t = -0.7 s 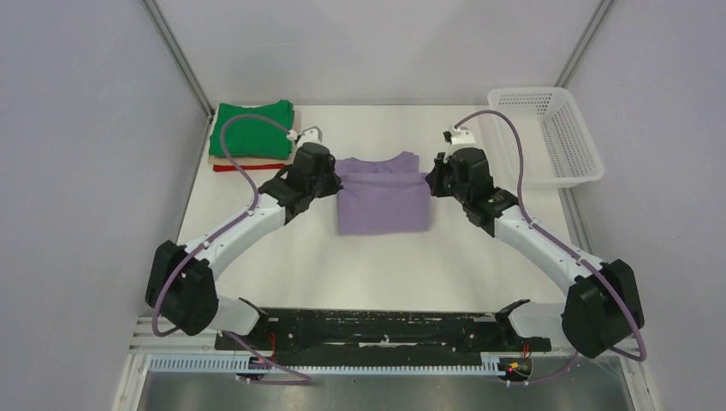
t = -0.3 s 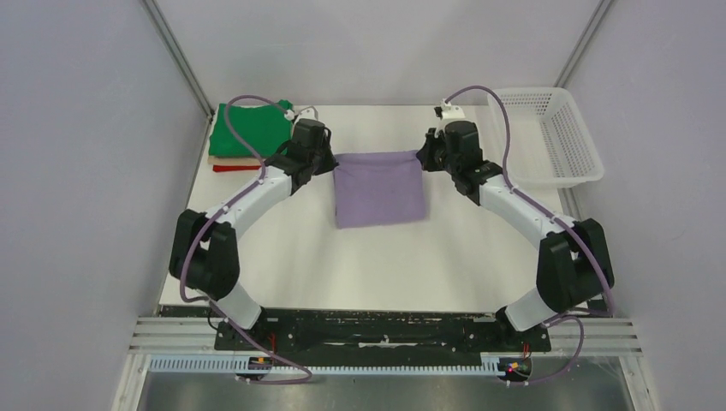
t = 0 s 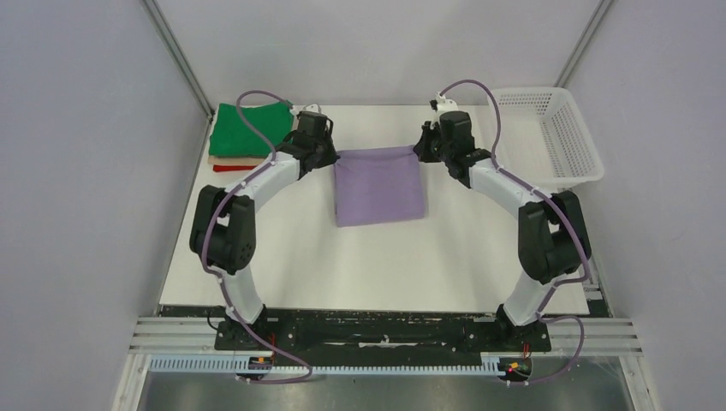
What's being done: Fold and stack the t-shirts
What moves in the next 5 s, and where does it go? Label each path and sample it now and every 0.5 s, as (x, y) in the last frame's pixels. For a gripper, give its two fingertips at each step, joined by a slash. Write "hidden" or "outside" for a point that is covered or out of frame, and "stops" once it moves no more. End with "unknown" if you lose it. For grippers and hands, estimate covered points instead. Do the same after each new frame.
purple t-shirt: (379, 186) (378, 186) (378, 186) (378, 189) (380, 221) (383, 245) (383, 245) (383, 245) (379, 236) (344, 197) (305, 149)
robot's left gripper: (334, 156)/(334, 156) (336, 154)/(337, 154) (335, 155)/(360, 146) (344, 161)/(367, 151) (341, 192)/(364, 183) (329, 210)/(356, 203) (320, 240)/(348, 233) (334, 246)/(348, 242) (344, 223)/(344, 223) (316, 167)/(316, 167) (289, 122)/(289, 122)
robot's right gripper: (417, 148)/(417, 148) (413, 151)/(415, 151) (399, 147)/(422, 148) (382, 156)/(402, 159) (386, 191)/(406, 192) (390, 213)/(414, 209) (431, 212)/(460, 215) (436, 223)/(466, 224) (440, 224)/(470, 226) (442, 225)/(473, 227) (445, 228)/(476, 230)

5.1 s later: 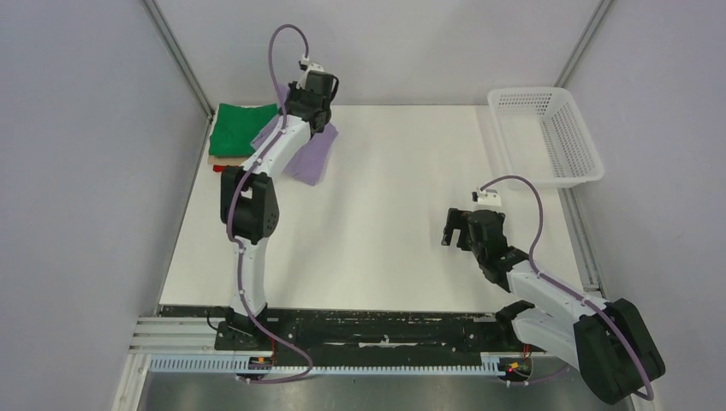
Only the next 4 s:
purple t-shirt: (296, 139) (284, 120) (281, 114) (275, 108) (266, 111) (257, 122) stops
robot's left gripper: (283, 112)/(283, 112) (275, 90)/(275, 90) (276, 82)/(276, 82) (270, 71)/(270, 71) (251, 72)/(251, 72) (234, 97)/(234, 97) (207, 99)/(236, 101) (230, 112)/(259, 107) (282, 159)/(314, 153)
robot's right gripper: (445, 229)/(476, 231) (446, 231)/(477, 233) (446, 231)/(477, 233) (448, 232)/(479, 234) (450, 232)/(481, 235) (454, 230)/(486, 233) (458, 230)/(491, 233) (459, 231)/(492, 234) (458, 220)/(491, 224)

